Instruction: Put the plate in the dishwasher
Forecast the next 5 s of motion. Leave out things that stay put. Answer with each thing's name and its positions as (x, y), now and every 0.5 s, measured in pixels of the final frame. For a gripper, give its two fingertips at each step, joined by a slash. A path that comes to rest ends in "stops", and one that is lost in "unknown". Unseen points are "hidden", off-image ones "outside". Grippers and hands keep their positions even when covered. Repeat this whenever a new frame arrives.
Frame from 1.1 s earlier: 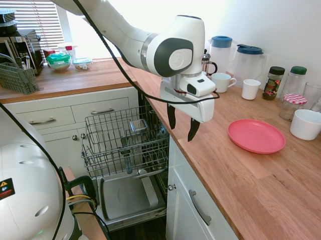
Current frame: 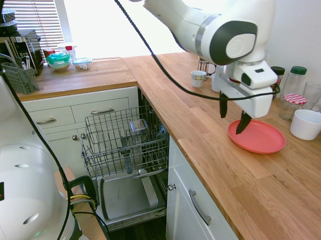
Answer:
red plate: (256, 136) (256, 136) (256, 136) (256, 136) (255, 136) (253, 132) (253, 125) (248, 102) (200, 73) (145, 79) (130, 87)
gripper: (242, 132)/(228, 117) (269, 145)/(258, 126) (276, 159)/(268, 139) (273, 160)/(266, 140) (269, 156)/(263, 138) (268, 150)/(265, 141) (267, 144)/(266, 143) (269, 102)/(269, 102) (213, 60)/(213, 60) (155, 65)/(155, 65) (137, 70)/(137, 70)

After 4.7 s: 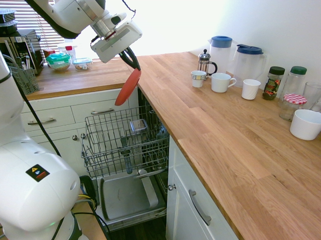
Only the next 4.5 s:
red plate: (128, 87) (131, 88) (119, 91) (114, 106) (116, 113) (116, 121) (115, 124) (115, 125) (116, 128) (116, 130)
gripper: (141, 69)/(141, 69) (138, 67)/(138, 67) (123, 72)/(123, 72) (115, 88)/(115, 88) (114, 95)/(114, 95) (115, 104)/(115, 104) (114, 109)/(114, 109) (114, 109)/(114, 109) (114, 107)/(113, 110) (110, 102)/(105, 110)

